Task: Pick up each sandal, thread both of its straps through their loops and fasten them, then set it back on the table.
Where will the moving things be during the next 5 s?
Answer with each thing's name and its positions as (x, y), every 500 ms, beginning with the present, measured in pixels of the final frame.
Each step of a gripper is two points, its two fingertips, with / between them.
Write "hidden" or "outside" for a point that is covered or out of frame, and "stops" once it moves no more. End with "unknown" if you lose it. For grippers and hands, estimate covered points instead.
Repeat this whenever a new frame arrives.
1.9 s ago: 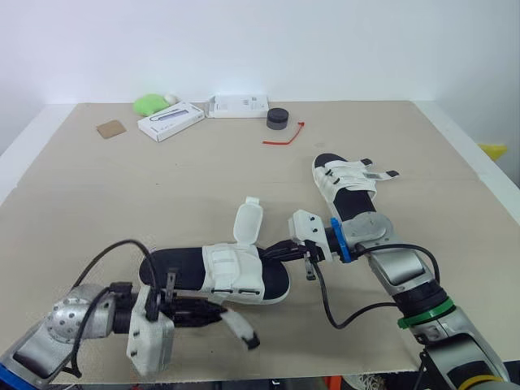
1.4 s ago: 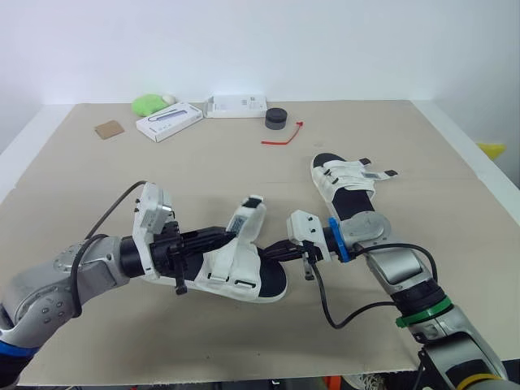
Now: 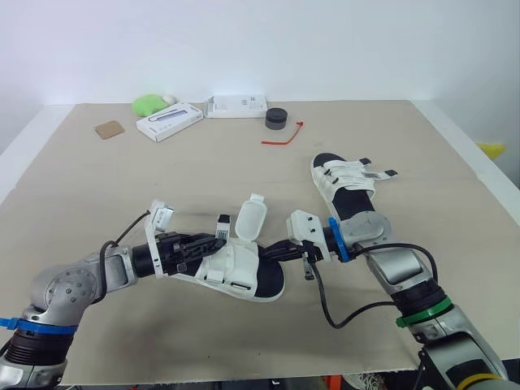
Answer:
white sandal with black insole: (215, 266) (215, 266) (212, 265) (208, 264) (205, 264) (204, 263) (199, 259) (194, 256) stops
left gripper: (227, 241)/(222, 239) (225, 222)/(220, 219) (228, 224)/(226, 222) (223, 224)/(222, 222) (219, 219)/(218, 218) (212, 226)/(211, 224) (210, 227)/(208, 224) (207, 227)/(206, 225) (180, 228)/(178, 226) (183, 244)/(182, 225) (189, 256)/(194, 221)
right gripper: (259, 253)/(261, 257) (259, 253)/(261, 257) (254, 247)/(256, 250) (250, 238)/(252, 241) (251, 232)/(252, 241) (254, 233)/(255, 264) (244, 234)/(245, 251) (234, 236)/(236, 239) (247, 234)/(248, 236) (253, 234)/(253, 236) (254, 234)/(254, 237)

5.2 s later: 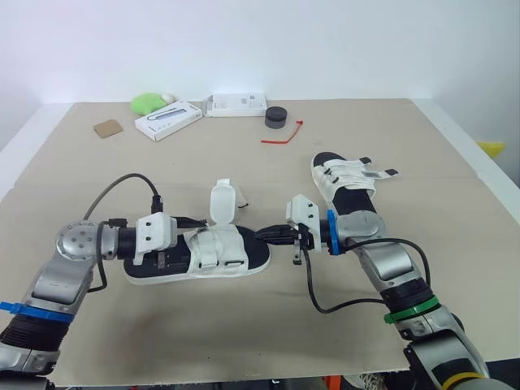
white sandal with black insole: (198, 253) (223, 250) (231, 247) (239, 243) (243, 244) (241, 251) stops
left gripper: (197, 249)/(207, 223) (232, 233)/(232, 227) (242, 230)/(243, 224) (252, 227)/(253, 221) (255, 229)/(254, 218) (246, 240)/(241, 213) (242, 218)/(232, 202) (238, 201)/(222, 186) (247, 219)/(232, 193) (262, 213)/(250, 186) (250, 180)/(248, 175)
right gripper: (254, 234)/(254, 236) (265, 235)/(266, 239) (271, 234)/(272, 238) (277, 233)/(278, 237) stops

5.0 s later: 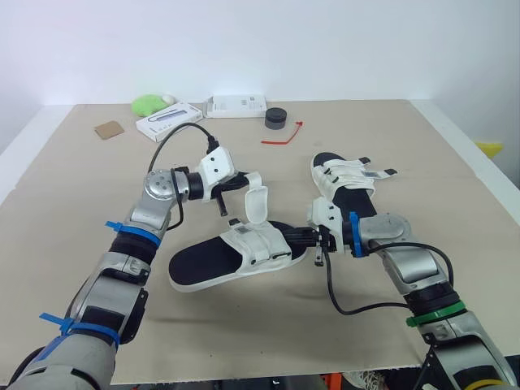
left gripper: (250, 180)/(248, 175) (268, 204)/(264, 203) (286, 227)/(281, 230) (309, 215)/(284, 231) (275, 157)/(279, 206) (272, 175)/(263, 195) (285, 206)/(271, 221) (296, 214)/(279, 229) (303, 212)/(285, 231) (308, 207)/(287, 228) (305, 202)/(290, 220)

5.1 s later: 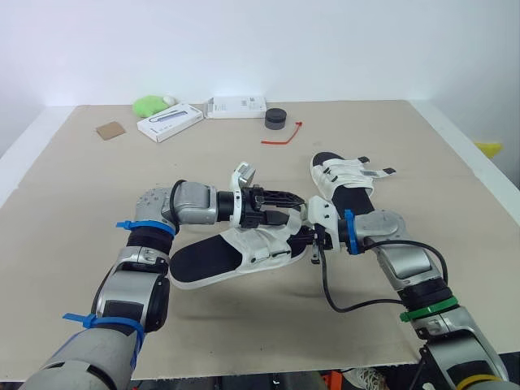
white sandal with black insole: (238, 253) (238, 253) (238, 253) (238, 253) (238, 253) (238, 253) (238, 253) (238, 253) (241, 244) (245, 233) (241, 234)
left gripper: (305, 202)/(290, 218) (294, 211)/(288, 214) (264, 191)/(262, 193) (298, 209)/(297, 214) (295, 215)/(289, 243) (269, 194)/(275, 231) (224, 217)/(237, 249) (223, 219)/(232, 249) (233, 214)/(237, 236) (242, 211)/(242, 221) (234, 212)/(237, 228)

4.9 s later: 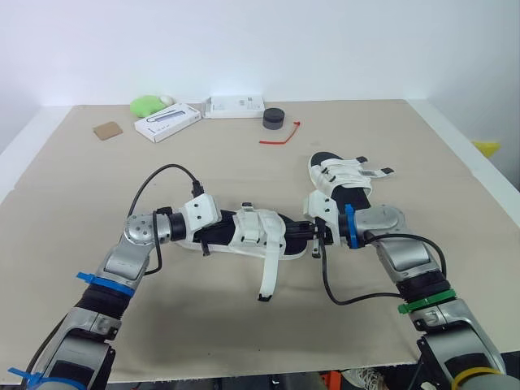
left gripper: (237, 213)/(238, 225) (219, 206)/(231, 237) (239, 264)/(245, 292) (255, 273)/(259, 289) (271, 281)/(274, 286) (271, 252)/(274, 254) (273, 223)/(276, 224) (279, 216)/(282, 218) (279, 221)/(282, 222) stops

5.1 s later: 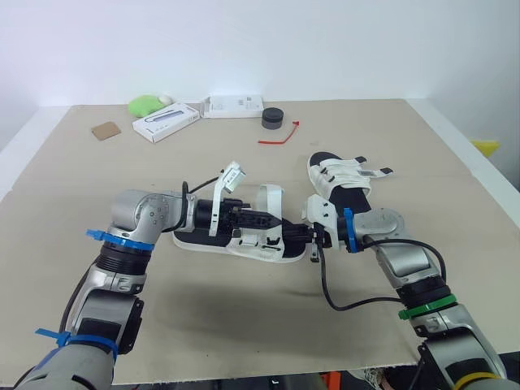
left gripper: (279, 221)/(282, 223) (278, 226)/(281, 227) (274, 227)/(277, 228) (276, 233)/(280, 234) (277, 242)/(280, 244) (278, 233)/(284, 235) (277, 220)/(284, 223) (276, 222)/(280, 224) (277, 221)/(280, 223) (279, 227)/(282, 229) (276, 232)/(279, 233)

